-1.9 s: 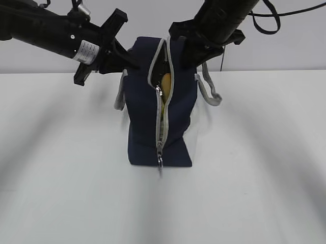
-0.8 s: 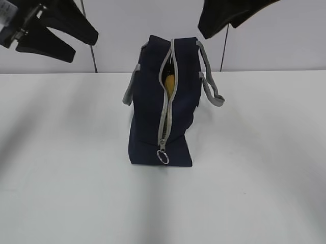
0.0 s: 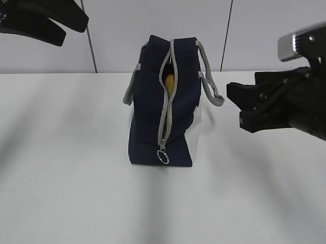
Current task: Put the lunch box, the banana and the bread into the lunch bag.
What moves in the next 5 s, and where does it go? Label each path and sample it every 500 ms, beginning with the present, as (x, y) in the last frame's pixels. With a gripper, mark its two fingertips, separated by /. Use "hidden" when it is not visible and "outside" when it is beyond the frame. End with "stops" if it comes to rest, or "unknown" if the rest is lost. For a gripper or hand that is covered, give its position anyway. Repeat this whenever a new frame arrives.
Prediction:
robot's left gripper: (66, 38)/(84, 26) (63, 40)/(81, 29) (62, 38)/(80, 28) (70, 50)/(87, 41) (72, 53)/(89, 44) (73, 53)/(89, 44) (72, 55)/(89, 46) stops
robot's right gripper: (226, 94)/(250, 83) (230, 100)/(254, 89) (197, 155)/(212, 140) (171, 172)/(182, 159) (161, 171)/(172, 159) (160, 167)/(167, 158) (159, 164)/(165, 157) (163, 164)/(163, 164) (166, 167)/(166, 167) (166, 151)/(166, 151) (162, 140)/(162, 140)

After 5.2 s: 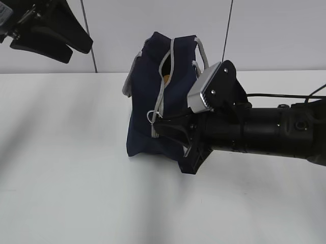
navy lunch bag: (163, 99) (163, 97) (163, 95) (162, 90) (162, 85) (162, 85) (163, 85) (163, 86) (164, 86) (163, 88) (162, 91)
robot's left gripper: (72, 56)/(89, 48) (73, 56)/(89, 47) (77, 51)/(92, 45) (104, 62)/(116, 56) (116, 66)/(127, 61) (124, 69)/(134, 64) (129, 57)/(139, 52) (132, 63)/(141, 58) (140, 67)/(141, 66) (140, 74)/(140, 74) (138, 83)/(138, 83)
robot's right gripper: (156, 129)/(156, 129) (164, 96)/(164, 96) (163, 56)/(163, 56) (167, 41)/(167, 41) (163, 25)/(163, 25) (162, 23)/(162, 23) (163, 22)/(163, 22) (163, 22)/(163, 22) (163, 22)/(163, 22) (167, 19)/(167, 19) (166, 15)/(166, 15)

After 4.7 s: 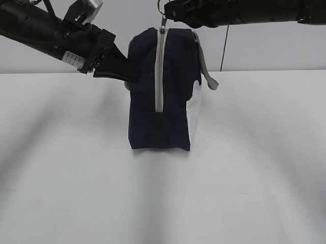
navy lunch bag: (163, 88) (161, 94) (161, 98) (161, 102) (166, 104) (169, 104) (169, 102) (169, 100) (168, 99) stops
robot's left gripper: (140, 78)/(140, 78) (136, 87)/(136, 87) (133, 92)/(133, 92) (134, 90)/(134, 90) (147, 93)/(147, 93) (149, 92)/(149, 92) (149, 92)/(149, 91) (147, 92)/(147, 92) (146, 89)/(146, 89) (144, 84)/(144, 84) (142, 80)/(142, 80)
robot's right gripper: (168, 10)/(168, 10) (164, 21)/(164, 21) (165, 29)/(165, 29) (164, 39)/(164, 39) (182, 46)/(182, 46) (186, 36)/(186, 36) (188, 29)/(188, 29) (181, 27)/(181, 27) (185, 29)/(185, 29) (192, 27)/(192, 27) (194, 24)/(194, 24)

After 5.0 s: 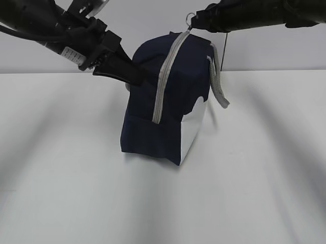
navy lunch bag: (168, 98) (167, 98) (166, 100) (165, 104) (163, 107) (161, 111) stops
robot's left gripper: (142, 80)/(143, 80) (141, 83)/(141, 83) (140, 84)/(140, 84) (138, 88)/(138, 88) (127, 81)/(131, 79) (110, 40)/(118, 33) (144, 39)/(155, 31) (156, 42)/(169, 35) (160, 46)/(174, 40) (163, 50)/(174, 45) (167, 49)/(170, 48)
robot's right gripper: (194, 23)/(194, 23) (191, 22)/(191, 22) (192, 30)/(192, 30) (191, 44)/(191, 44) (187, 38)/(187, 38) stops

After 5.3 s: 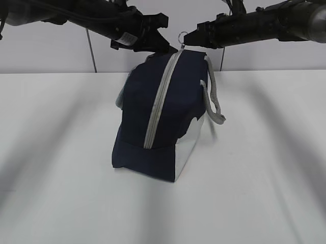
robot's left gripper: (169, 48)/(169, 48) (171, 42)/(171, 42) (170, 37)/(170, 36) (171, 39)/(171, 39) (171, 41)/(171, 41) (170, 42)/(170, 42) (150, 45)/(167, 39) (100, 37)/(120, 33) (59, 18)/(83, 17) (4, 50)/(29, 51) outside
robot's right gripper: (187, 40)/(187, 40) (186, 41)/(186, 41) (186, 42)/(186, 42) (186, 51)/(186, 51) (186, 61)/(186, 61) (185, 62)/(185, 62) (183, 43)/(193, 48) outside outside outside outside

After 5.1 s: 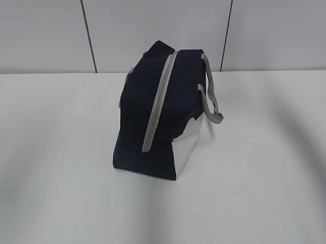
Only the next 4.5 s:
robot's right gripper: outside outside (264, 64)/(286, 58) (256, 97)/(278, 85) (253, 102)/(275, 90) (248, 104)/(269, 92) (265, 150)/(285, 134) (288, 159)/(308, 142) outside outside

